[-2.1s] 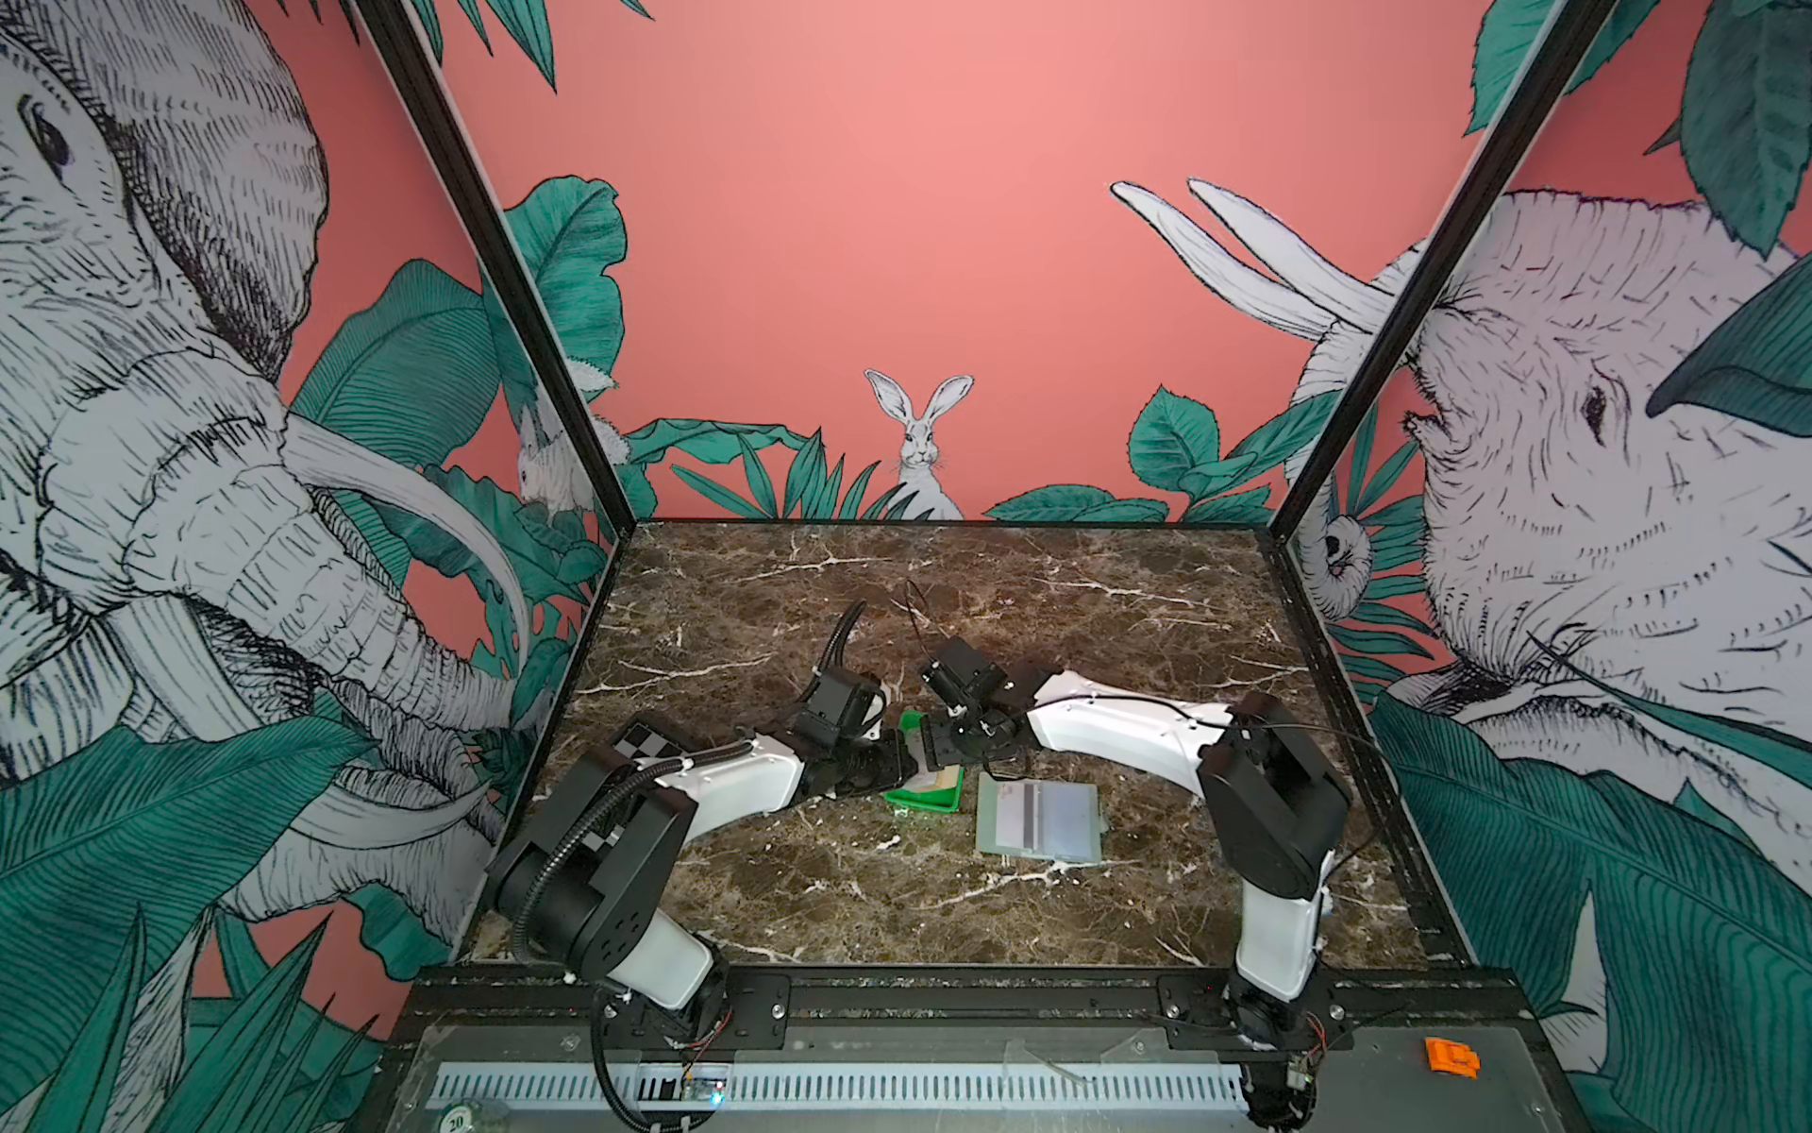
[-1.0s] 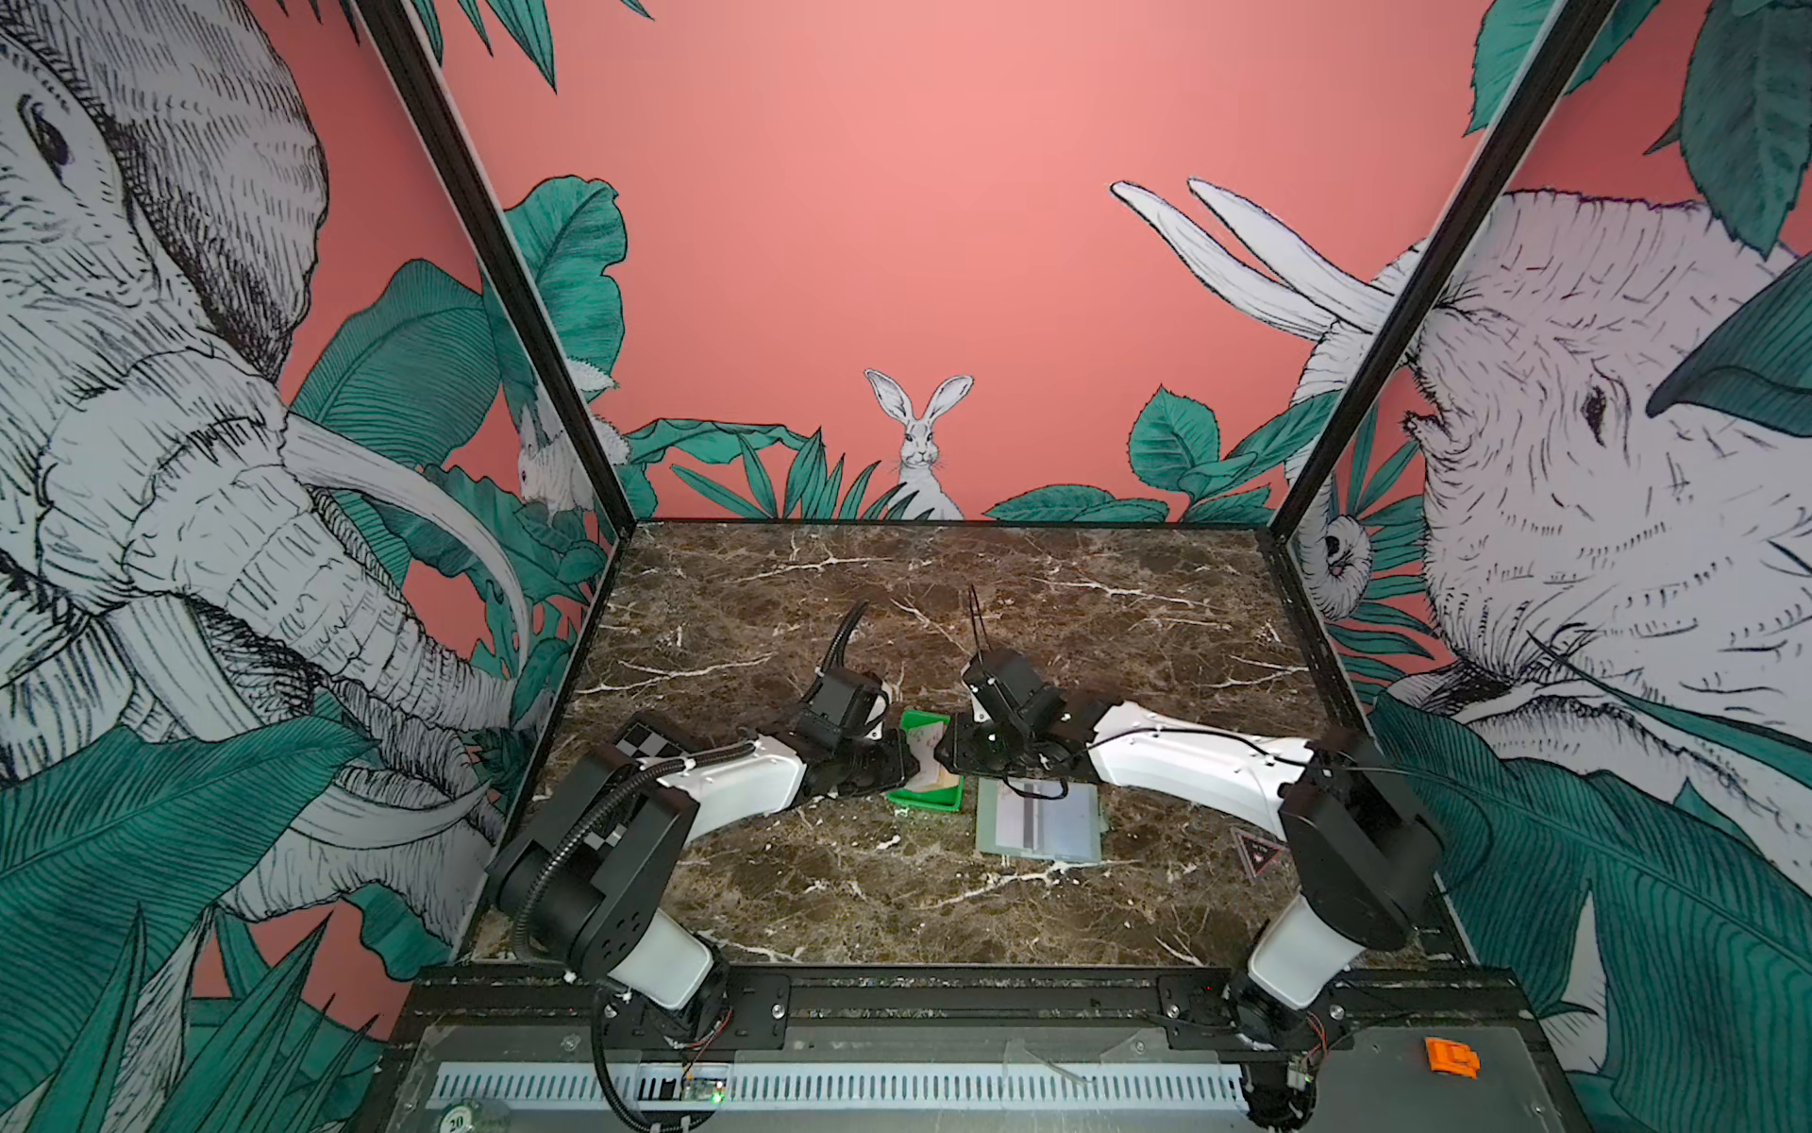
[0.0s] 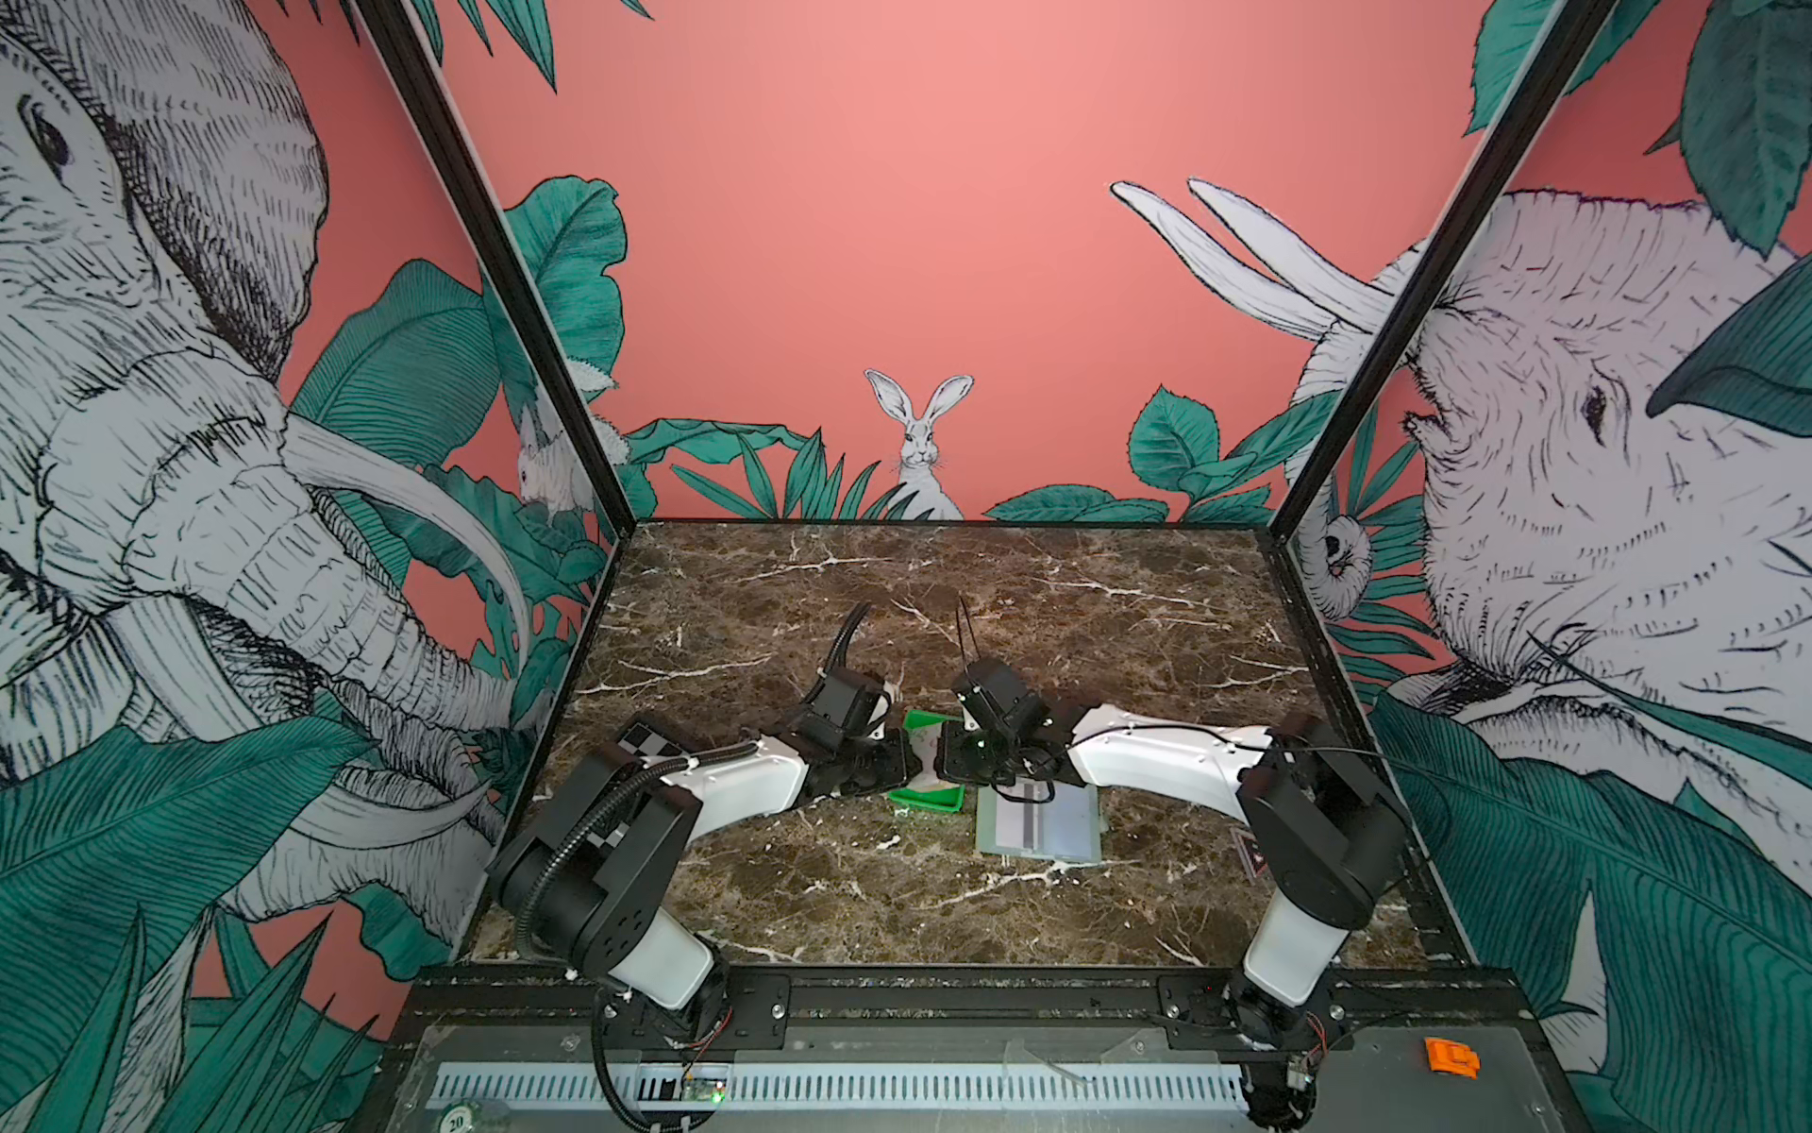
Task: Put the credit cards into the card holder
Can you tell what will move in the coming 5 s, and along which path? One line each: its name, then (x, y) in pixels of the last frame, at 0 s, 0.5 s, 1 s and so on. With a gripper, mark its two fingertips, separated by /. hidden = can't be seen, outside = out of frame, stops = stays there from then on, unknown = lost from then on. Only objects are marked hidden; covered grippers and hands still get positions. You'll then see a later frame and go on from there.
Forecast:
pale pink credit card: (929, 756) (929, 754) (933, 747) (974, 745) (1024, 742) (1048, 738) (1042, 732) (1037, 733) (1036, 736) (1024, 741) (1002, 748)
robot's left gripper: (916, 770)/(922, 769) (916, 771)/(922, 769) (912, 763)/(921, 761) (927, 761)/(935, 759) (951, 748)/(961, 747) (984, 748)/(991, 748) (1010, 742)/(1015, 741) (1017, 740)/(1020, 739) (1022, 739)/(1022, 739) (1010, 747)/(1010, 747) (993, 754)/(993, 754)
robot's right gripper: (927, 765)/(931, 766) (930, 764)/(930, 764) (934, 754)/(934, 754) (961, 755)/(961, 755) (1041, 752)/(1042, 753) (1069, 759)/(1069, 759) (1062, 758)/(1062, 758) (1057, 762)/(1057, 762) (1056, 762)/(1056, 762) (1078, 788)/(1082, 791) (1113, 841)/(1120, 844)

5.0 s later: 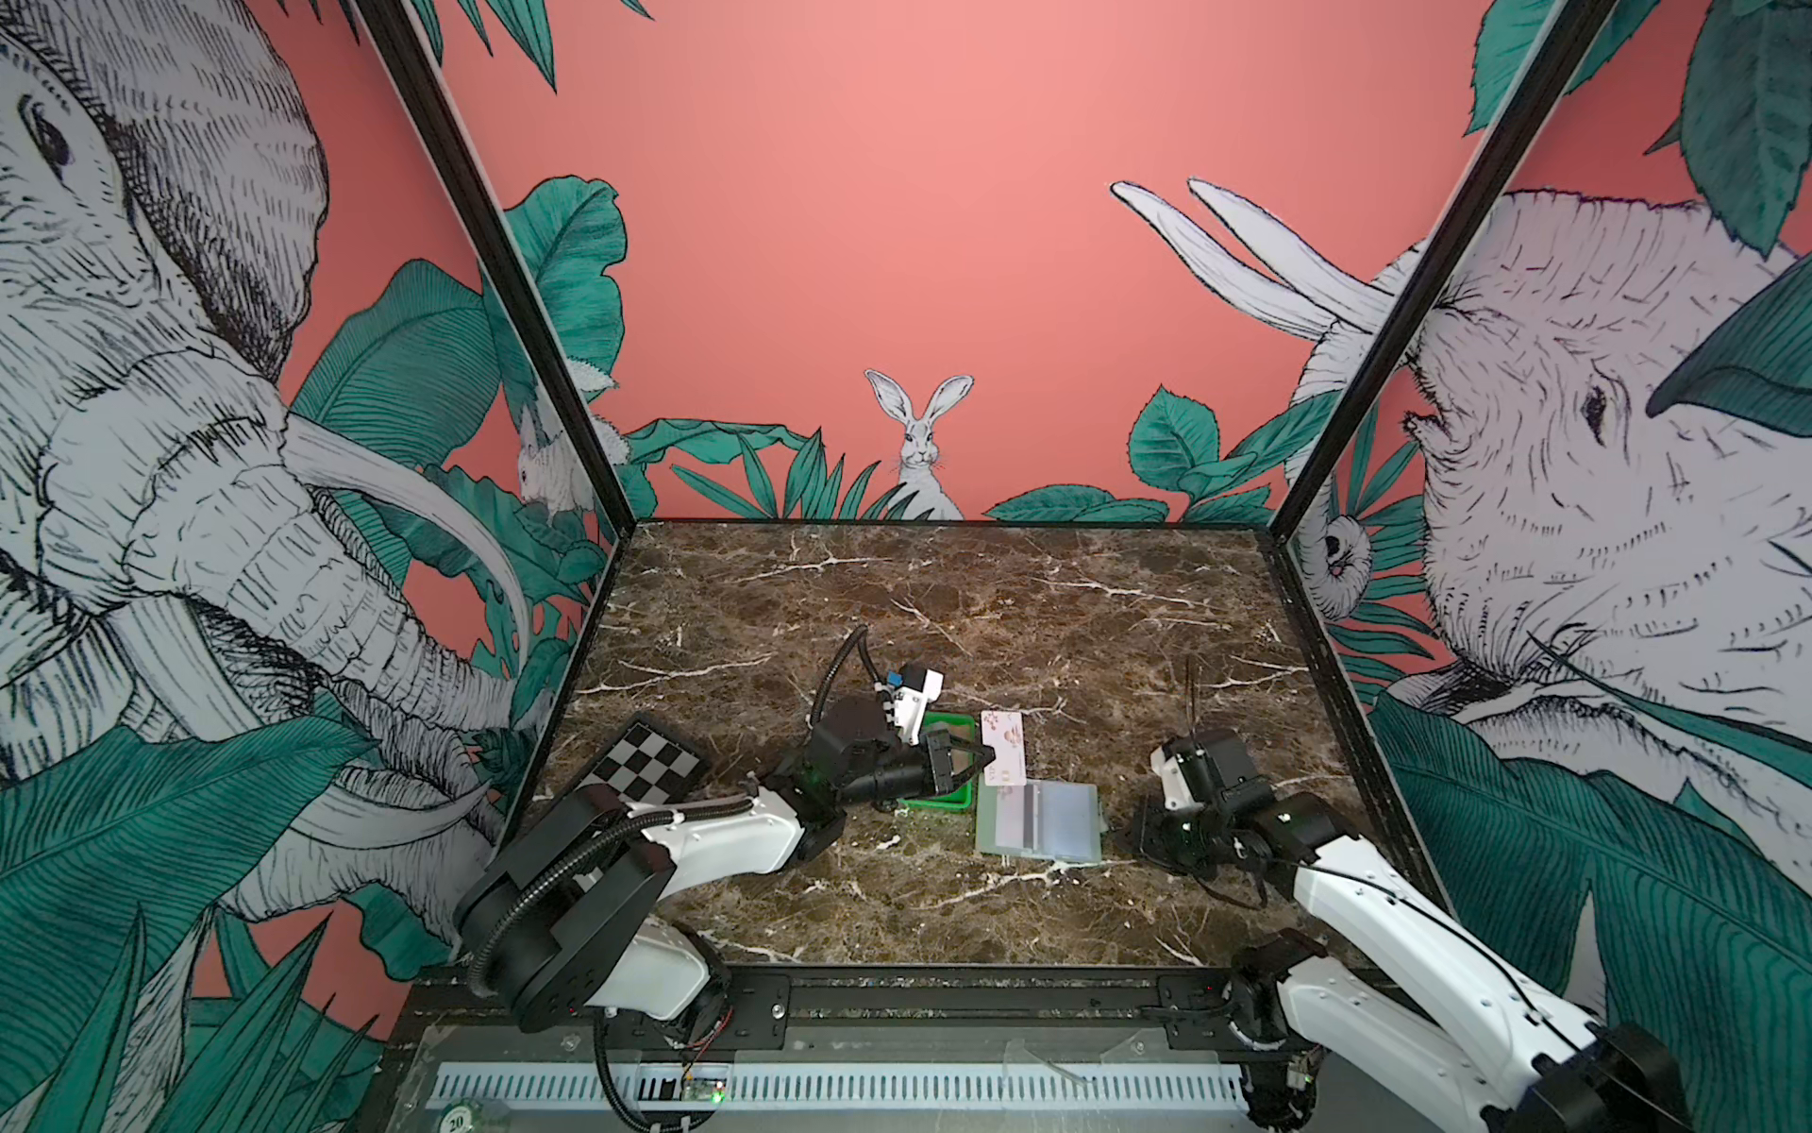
pale pink credit card: (1002, 748) (1005, 765) (1007, 777) (1008, 788) (1010, 796) (1012, 800) stops
robot's left gripper: (993, 754)/(993, 754) (996, 771)/(996, 771) (1000, 779)/(1000, 779) (1001, 792)/(1001, 792) (1006, 802)/(1006, 802) (1009, 809)/(1009, 809) (1019, 803)/(1019, 803) stops
robot's right gripper: (1113, 841)/(1120, 844) (1100, 848)/(1108, 852) (1088, 833)/(1094, 836) stops

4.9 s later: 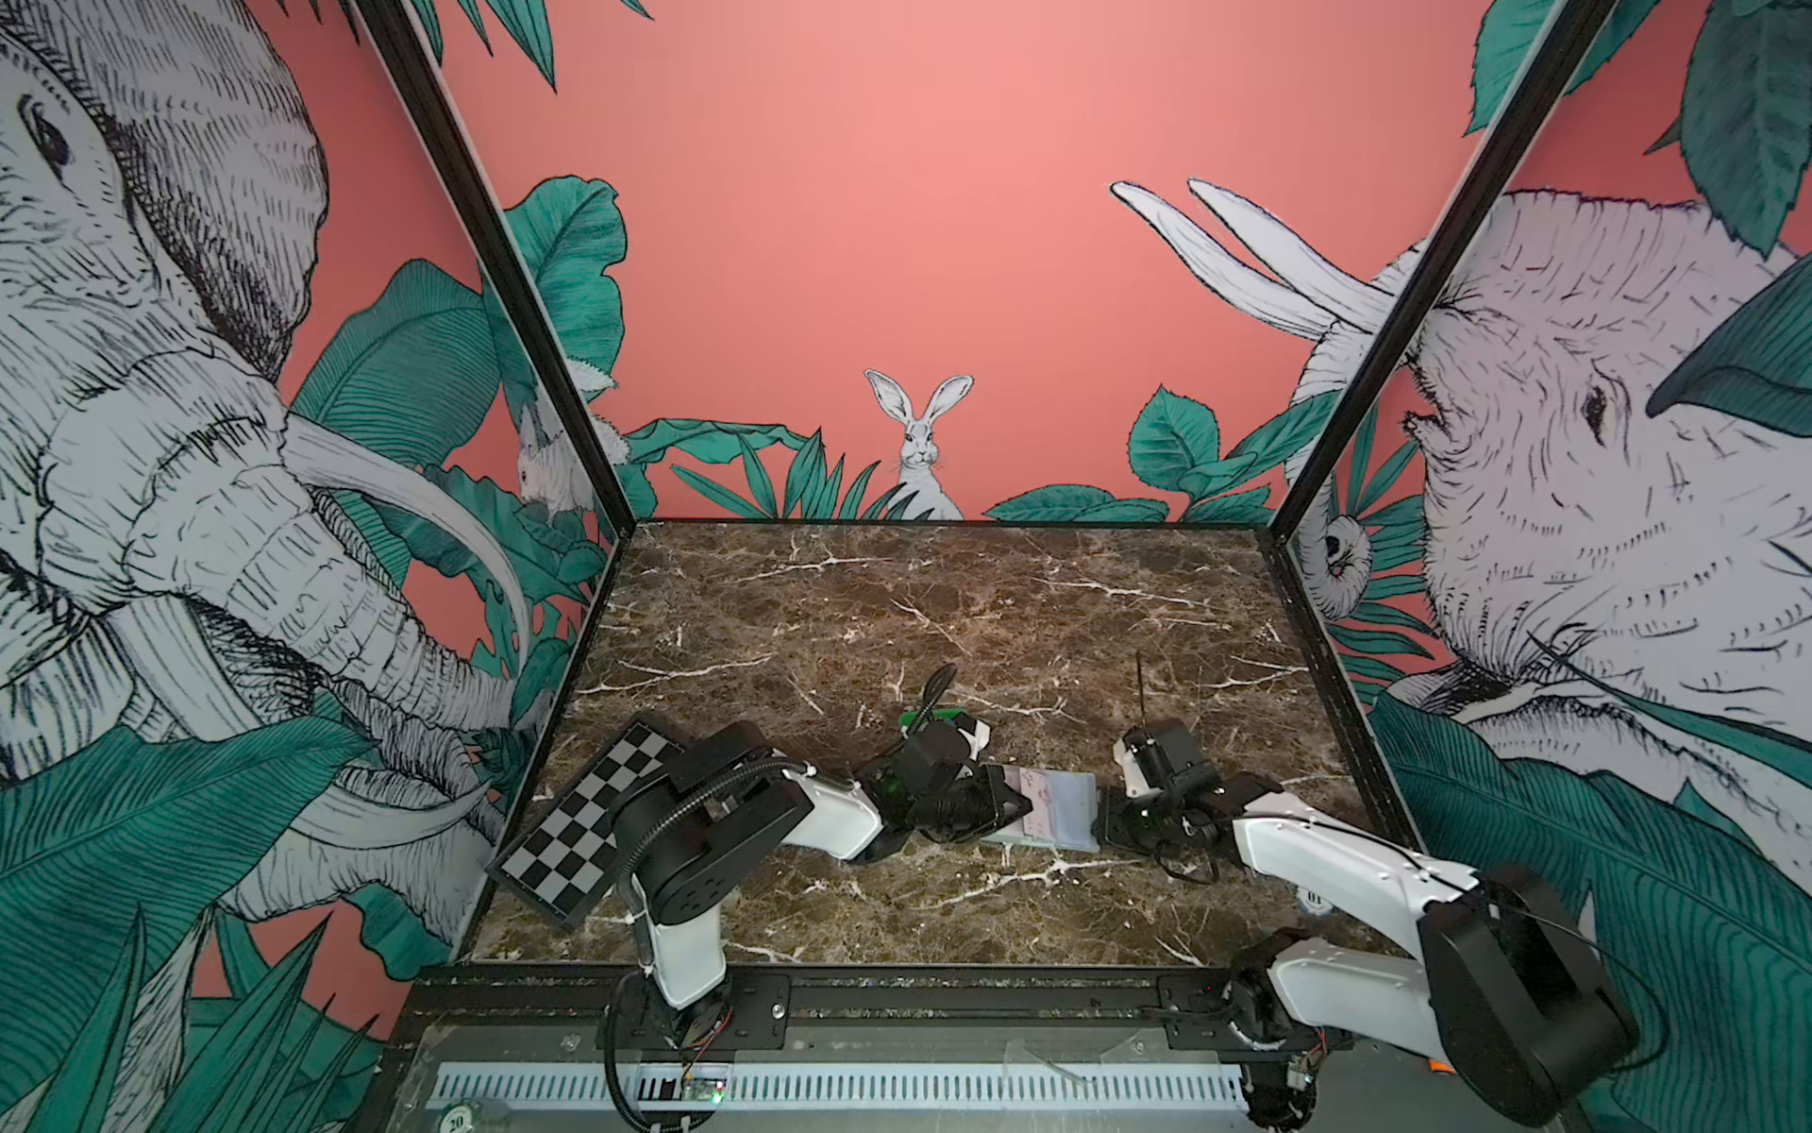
robot's right gripper: (1088, 830)/(1092, 831) (1089, 831)/(1092, 832) (1088, 831)/(1091, 833) (1087, 831)/(1092, 833) (1074, 830)/(1097, 830) (1041, 832)/(1076, 821) (1027, 847)/(1067, 824) (1028, 849)/(1069, 824) (1035, 842)/(1075, 818) (1029, 823)/(1067, 808) (1082, 817)/(1100, 819)

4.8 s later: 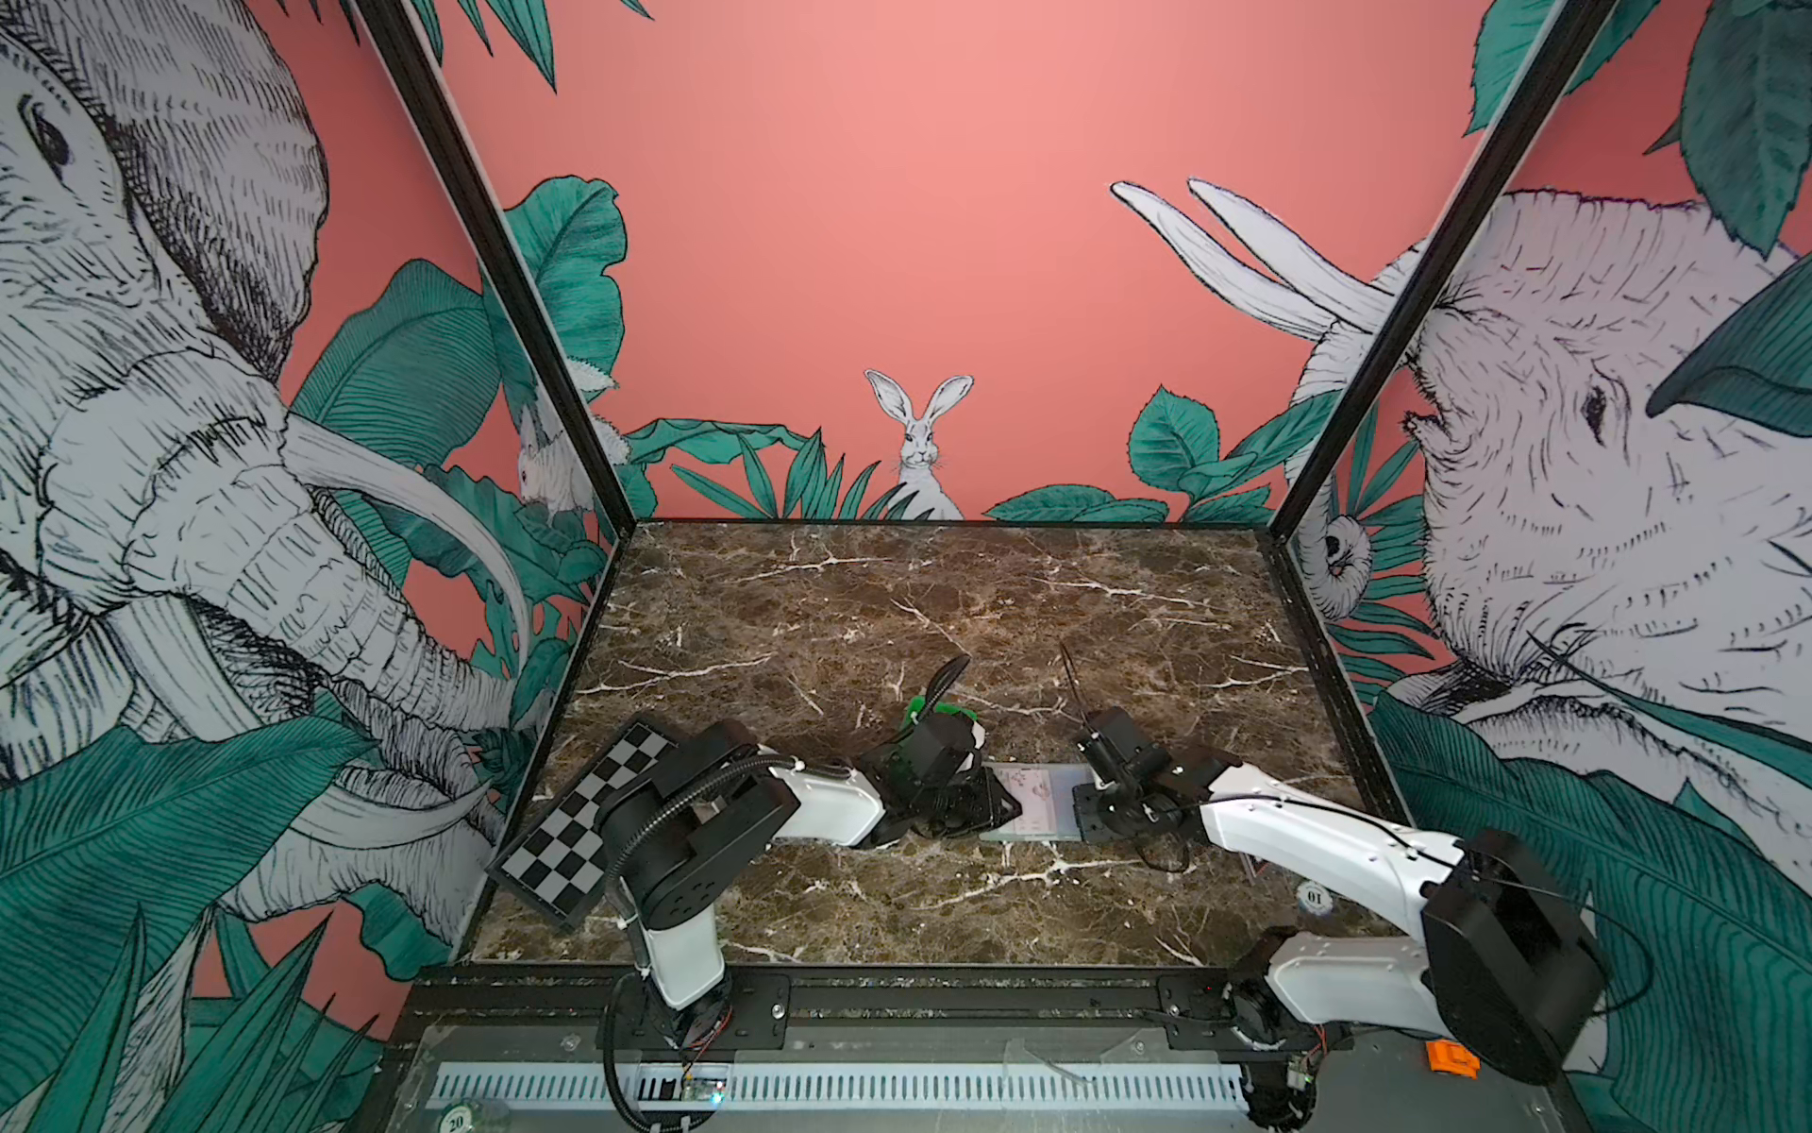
robot's left gripper: (1007, 814)/(1019, 810) (1007, 813)/(1019, 810) (1009, 811)/(1024, 806) (1013, 808)/(1029, 803) (1009, 805)/(1027, 800) (1010, 801)/(1028, 796) (1026, 791)/(1043, 786) (1032, 793)/(1049, 787) (1026, 793)/(1043, 789) (1013, 806)/(1031, 807) (1018, 807)/(1034, 810)

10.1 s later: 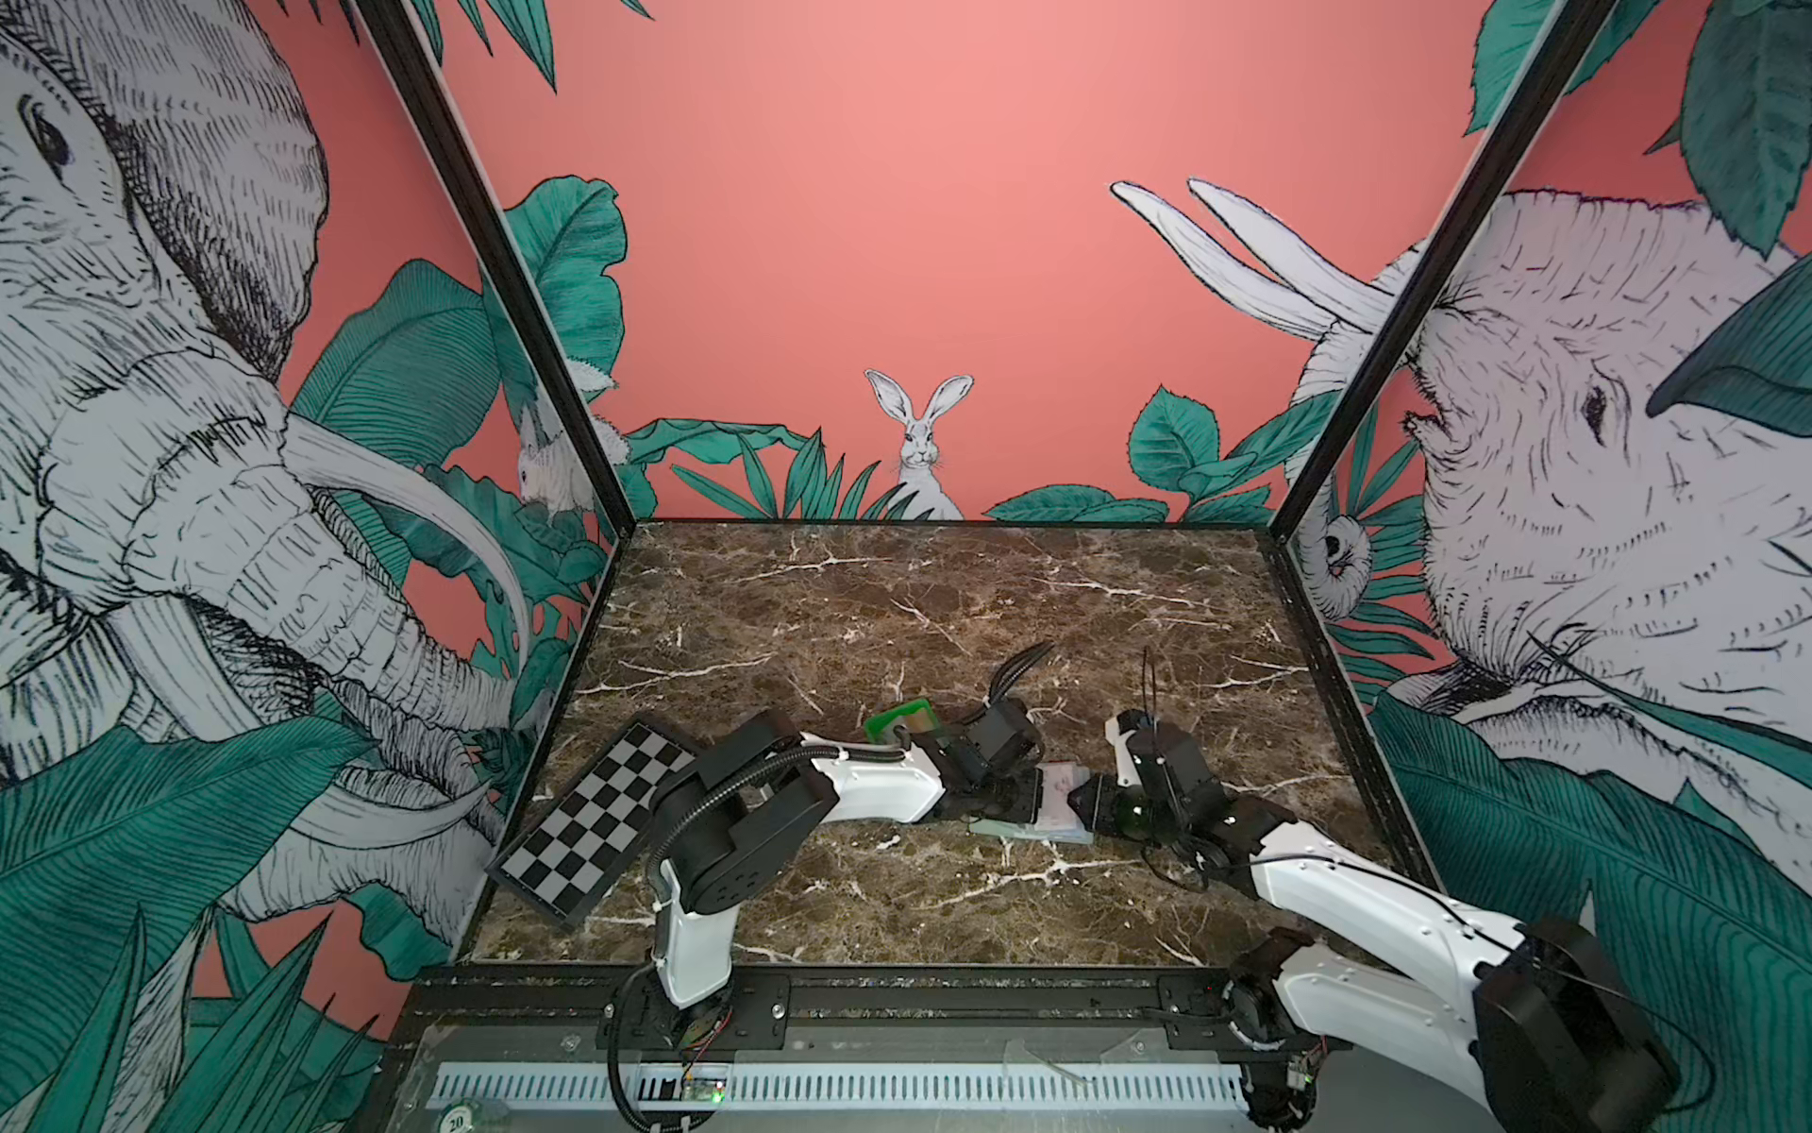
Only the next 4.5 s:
robot's left gripper: (1032, 800)/(1035, 800) (1032, 800)/(1035, 801) (1032, 800)/(1035, 801) (1032, 801)/(1035, 801) (1032, 801)/(1035, 801) (1033, 801)/(1038, 802) (1000, 763)/(1009, 762) (943, 751)/(953, 750) (899, 763)/(910, 761) (872, 752)/(883, 749)
robot's right gripper: (1063, 800)/(1072, 802) (1058, 815)/(1070, 820) (1056, 811)/(1069, 816) (1055, 803)/(1072, 809) (1052, 806)/(1068, 812) (1046, 802)/(1059, 807) (1029, 782)/(1042, 786) (988, 774)/(1002, 777) (963, 742)/(980, 746) (922, 770)/(940, 772)

